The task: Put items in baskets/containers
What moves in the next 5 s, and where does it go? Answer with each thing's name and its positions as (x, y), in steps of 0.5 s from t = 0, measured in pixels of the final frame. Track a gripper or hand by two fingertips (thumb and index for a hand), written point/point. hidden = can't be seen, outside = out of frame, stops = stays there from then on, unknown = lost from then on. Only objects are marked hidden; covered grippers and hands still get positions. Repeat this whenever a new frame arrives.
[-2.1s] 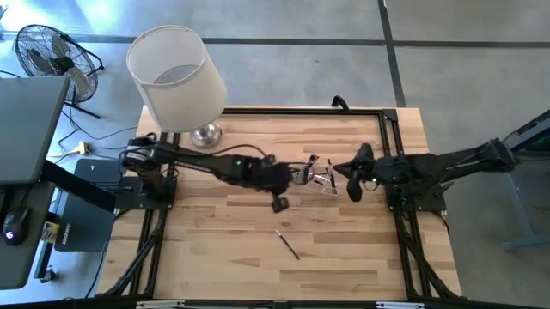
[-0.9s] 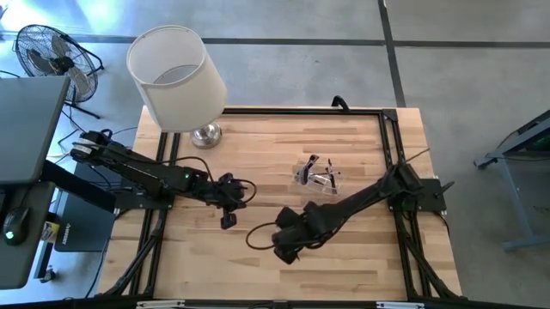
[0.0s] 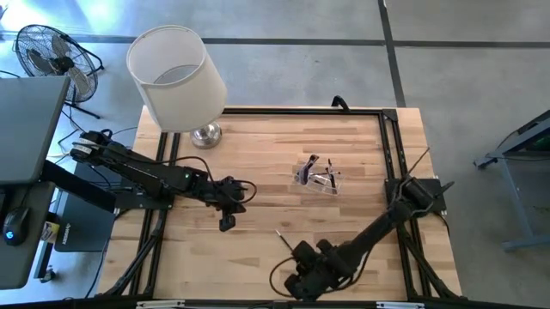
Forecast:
robot's left gripper: (246, 211)/(246, 211) (245, 212)/(245, 212) (245, 213)/(245, 213) (246, 213)/(246, 213) (254, 216)/(254, 216) (259, 227)/(257, 232) (261, 237)/(258, 243) (267, 236)/(264, 242) (265, 238)/(262, 243) (261, 240)/(260, 240) (260, 238)/(260, 238)
robot's right gripper: (299, 267)/(299, 267) (295, 261)/(295, 261) (287, 254)/(291, 247) (291, 254)/(296, 246) (294, 252)/(294, 251) (292, 251)/(292, 251) (291, 252)/(291, 252) (289, 253)/(290, 252) (289, 252)/(289, 252) (288, 252)/(288, 251) (284, 249)/(287, 245)

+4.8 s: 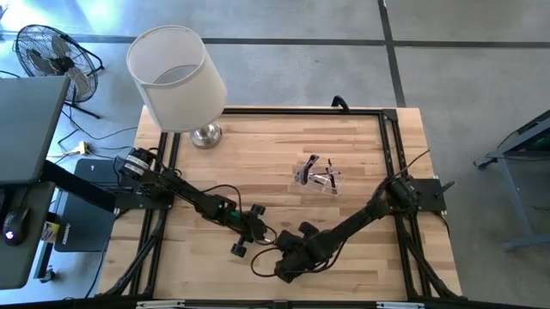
thin black makeup brush: (280, 246) hidden hidden hidden hidden hidden hidden (307, 216) (301, 204) (294, 190) (288, 177)
robot's left gripper: (260, 239)/(260, 239) (261, 238)/(261, 238) (265, 235)/(265, 235) (270, 230)/(270, 231) (270, 231)/(270, 231) (271, 233)/(269, 238) (269, 204)/(267, 212) (271, 195)/(270, 203) (287, 179)/(287, 186) (288, 177)/(288, 184) (288, 170)/(288, 177)
robot's right gripper: (286, 251)/(288, 248) (285, 247)/(289, 241) (298, 250)/(301, 241) (299, 245)/(301, 235) (304, 245)/(304, 244) (303, 246)/(303, 245) (310, 247)/(310, 247) (308, 232)/(308, 232) (306, 199)/(306, 199) (294, 193)/(294, 193) (288, 186)/(288, 186)

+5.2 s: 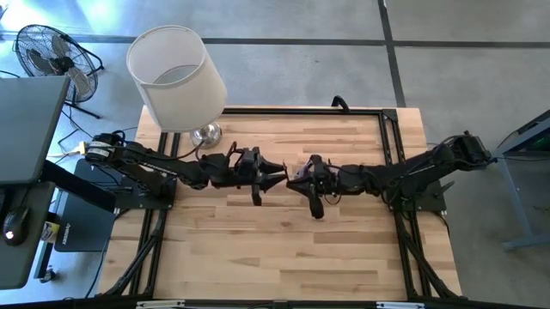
robot's left gripper: (288, 168)/(288, 176) (287, 164)/(288, 171) (291, 166)/(292, 174) (296, 165)/(298, 173) (293, 160)/(295, 168) (294, 165)/(295, 168) (295, 170)/(295, 171) (293, 180)/(293, 180) stops
robot's right gripper: (287, 185)/(288, 184) (287, 186)/(287, 185) (287, 185)/(287, 185) (287, 185)/(287, 185) (287, 186)/(287, 185) (287, 186)/(287, 185) (287, 187)/(288, 184) (297, 190)/(298, 182) (289, 184)/(290, 175) (284, 174)/(285, 166) (284, 175)/(285, 167)

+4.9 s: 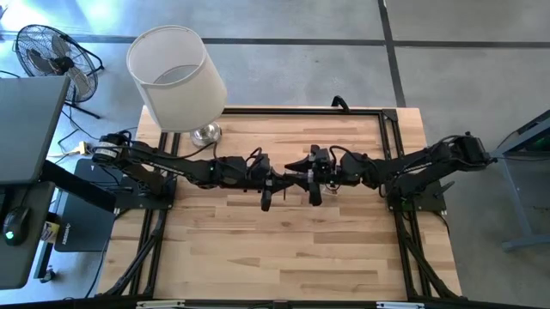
thin black makeup brush: (284, 185) (284, 185) (285, 185) (285, 185) (292, 187) (294, 187) (293, 186) (292, 183) (296, 176) (308, 167) (315, 174)
robot's left gripper: (294, 183)/(295, 184) (295, 183)/(295, 184) (295, 182)/(295, 183) (295, 183)/(295, 183) (303, 185)/(303, 185) (304, 184)/(304, 185) (303, 184)/(303, 185) (302, 180)/(304, 187) (295, 165)/(297, 174) (291, 156)/(292, 165) (291, 156)/(291, 164)
robot's right gripper: (284, 174)/(285, 166) (285, 176)/(285, 169) (285, 173)/(285, 167) (285, 176)/(285, 170) (285, 174)/(285, 168) (285, 177)/(285, 170) (285, 175)/(285, 174) (285, 175)/(285, 174) (287, 163)/(287, 163) (305, 146)/(305, 146) (313, 155)/(313, 155)

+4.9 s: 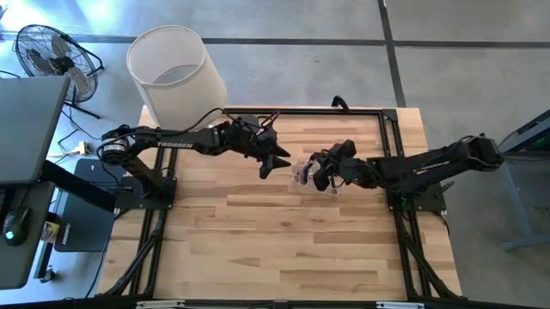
robot's left gripper: (291, 156)/(291, 164) (290, 157)/(290, 165) (290, 155)/(290, 163) (291, 158)/(291, 163) (293, 171)/(293, 172) (289, 170)/(289, 170) (263, 163)/(263, 163) (235, 165)/(235, 165) (221, 170)/(221, 170) (214, 170)/(214, 170) (218, 172)/(218, 172)
robot's right gripper: (313, 154)/(314, 154) (312, 165)/(313, 165) (309, 169)/(313, 165) (322, 163)/(323, 159) (342, 179)/(342, 179) (341, 188)/(341, 188) (347, 181)/(347, 181) (347, 170)/(347, 170) stops

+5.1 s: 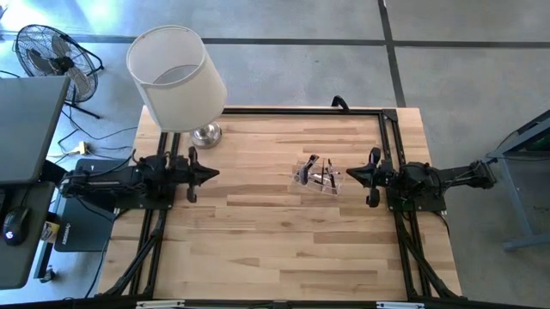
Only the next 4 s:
human hand: outside outside outside outside outside (0, 237)/(4, 224) (0, 226)/(7, 214) (1, 224)/(12, 213) (1, 224)/(12, 214)

